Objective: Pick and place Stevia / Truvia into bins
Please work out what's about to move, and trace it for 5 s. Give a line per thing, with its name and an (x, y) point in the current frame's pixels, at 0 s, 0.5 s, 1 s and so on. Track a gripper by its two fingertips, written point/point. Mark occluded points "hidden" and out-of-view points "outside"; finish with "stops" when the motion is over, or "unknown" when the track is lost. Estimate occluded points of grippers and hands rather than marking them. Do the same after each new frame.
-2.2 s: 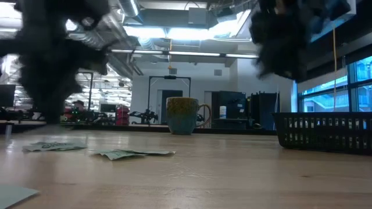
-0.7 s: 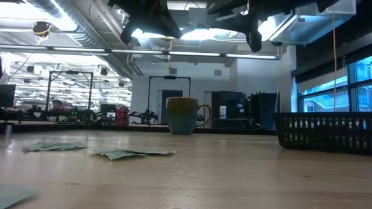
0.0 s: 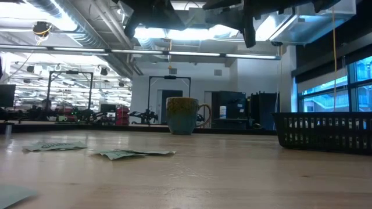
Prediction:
pale green sweetener packet: (189, 19) (202, 21) (201, 25) (229, 36) (309, 85) (325, 106) hidden hidden hidden hidden hidden
pale green sweetener packet: (55, 146) (55, 146) (55, 146) (55, 146) (55, 146) (55, 146) (55, 146) (54, 146) (57, 140) (95, 102) (179, 36)
robot's left gripper: (183, 28)/(183, 28) (192, 27)/(192, 27) (193, 27)/(193, 27) (178, 39)/(182, 35) (163, 45)/(165, 37) (141, 46)/(141, 37) (100, 88)/(96, 85) (64, 154)/(58, 156) (67, 150)/(66, 150) (104, 107)/(104, 107) (181, 28)/(181, 28)
robot's right gripper: (204, 11)/(206, 23) (202, 16)/(204, 27) (203, 23)/(203, 24) (231, 30)/(231, 30) (321, 84)/(321, 84) (332, 117)/(332, 117) (341, 125)/(342, 127) (333, 123)/(334, 126) (332, 122)/(334, 126) (283, 78)/(286, 85) (218, 24)/(220, 31)

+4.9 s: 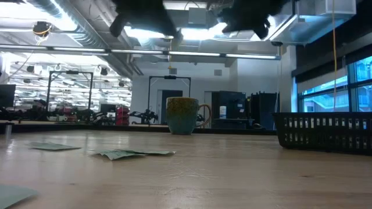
pale green sweetener packet: (177, 39) (188, 24) (195, 14) (197, 14) (198, 19) (294, 62) (314, 92) (312, 103) (311, 113) (311, 113) (311, 118)
robot's left gripper: (176, 37)/(176, 37) (188, 16)/(188, 16) (191, 11)/(191, 11) (192, 11)/(192, 11) (184, 11)/(190, 6) (160, 34)/(161, 26) (133, 73)/(134, 68) (121, 81)/(121, 77) (87, 94)/(86, 92) (41, 138)/(33, 140) (30, 150)/(22, 153)
robot's right gripper: (223, 27)/(224, 36) (206, 21)/(208, 28) (194, 13)/(198, 22) (195, 19)/(196, 20) (204, 23)/(204, 24) (298, 64)/(298, 65) (319, 95)/(319, 95) (319, 118)/(318, 119) (316, 119)/(315, 119) (316, 119)/(316, 120) (320, 118)/(318, 122)

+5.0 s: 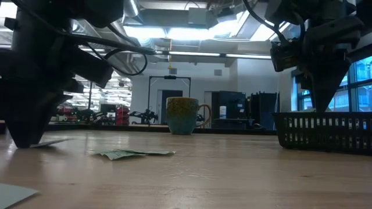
pale green sweetener packet: (46, 143) (58, 134) (121, 105) (202, 62) (211, 57) (230, 64) (256, 79) (282, 94) (303, 105) (317, 112) (314, 114)
robot's left gripper: (30, 150)/(22, 153) (27, 151)/(27, 151) (115, 117)/(115, 117) (201, 75)/(201, 75) (211, 68)/(211, 68) (211, 69)/(211, 69) (210, 69)/(211, 68) (183, 93)/(187, 88) (182, 91)/(185, 86) (177, 89)/(178, 82) (172, 92)/(172, 85)
robot's right gripper: (320, 118)/(318, 122) (307, 112)/(308, 115) (252, 74)/(256, 84) (216, 33)/(220, 48) (213, 42)/(217, 55) (216, 57)/(219, 64) (218, 62)/(218, 62) (272, 93)/(272, 93) (326, 113)/(326, 113) (329, 120)/(329, 121) (324, 117)/(324, 121)

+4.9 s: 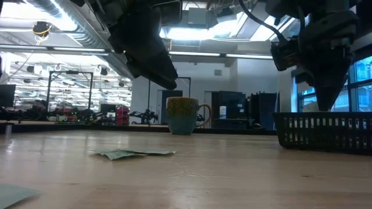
pale green sweetener packet: (316, 114) (309, 111) (309, 111) (307, 111) hidden hidden hidden hidden hidden hidden hidden
pale green sweetener packet: (146, 152) (146, 152) (145, 152) (141, 148) (134, 146) (188, 101) (226, 62) (231, 54) (243, 64) (270, 80) (314, 100)
pale green sweetener packet: (118, 154) (118, 154) (118, 154) (120, 153) (112, 153) (107, 154) stops
robot's left gripper: (175, 89)/(175, 81) (144, 136)/(140, 134) (130, 149)/(128, 149) (122, 164)/(120, 165) (123, 152)/(123, 152) (171, 113)/(171, 113) (217, 71)/(217, 71) (217, 63)/(217, 63) (217, 63)/(218, 63) (200, 82)/(204, 79) (194, 84)/(197, 81)
robot's right gripper: (324, 117)/(324, 121) (312, 107)/(313, 112) (310, 107)/(311, 111) (308, 107)/(310, 111) (294, 100)/(298, 104) (249, 58)/(254, 69) (236, 49)/(241, 61) (233, 50)/(238, 61) (234, 55)/(236, 57) (274, 78)/(274, 78) (315, 96)/(315, 96)

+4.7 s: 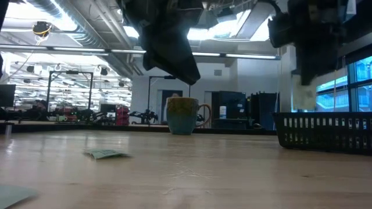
pale green sweetener packet: (304, 93) (322, 107) (321, 116) stops
pale green sweetener packet: (106, 154) (106, 154) (106, 154) (105, 153) (104, 152) (126, 135) (175, 101) (222, 68) (234, 49) (234, 57) (289, 84)
robot's left gripper: (195, 84)/(198, 81) (189, 85)/(192, 81) (141, 108)/(137, 105) (104, 137)/(98, 137) (100, 148)/(95, 148) (92, 162)/(92, 162) (144, 124)/(144, 124) (211, 76)/(211, 76) (222, 56)/(222, 56) (217, 60)/(221, 57) (170, 87)/(171, 85)
robot's right gripper: (304, 90)/(304, 90) (322, 108)/(322, 108) (323, 114)/(324, 116) (317, 113)/(319, 116) (316, 112)/(318, 116) (315, 112)/(317, 115) (271, 78)/(276, 86) (241, 46)/(245, 57) (236, 42)/(239, 52) (241, 51)/(241, 52) (316, 86)/(316, 86)

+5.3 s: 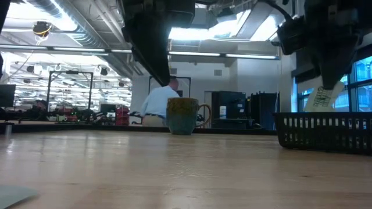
pale green sweetener packet: (323, 99) (322, 103) (321, 107) (320, 109) (320, 109) (318, 109) (316, 109) stops
pale green sweetener packet: hidden hidden hidden hidden hidden hidden hidden (178, 72) (210, 52) (208, 44) (214, 34)
robot's left gripper: (166, 86)/(167, 84) (107, 88)/(102, 85) outside outside outside outside (43, 117)/(43, 117) (176, 83)/(176, 83) (210, 59)/(210, 59) (207, 48)/(207, 48) (214, 37)/(214, 37)
robot's right gripper: (330, 95)/(330, 95) (328, 113)/(328, 113) (327, 112)/(327, 113) (322, 110)/(322, 112) (317, 110)/(318, 112) (315, 110)/(316, 112) (312, 106)/(314, 109) (253, 63)/(258, 75) (217, 25)/(222, 41) (214, 32)/(220, 46) (214, 34)/(220, 47)

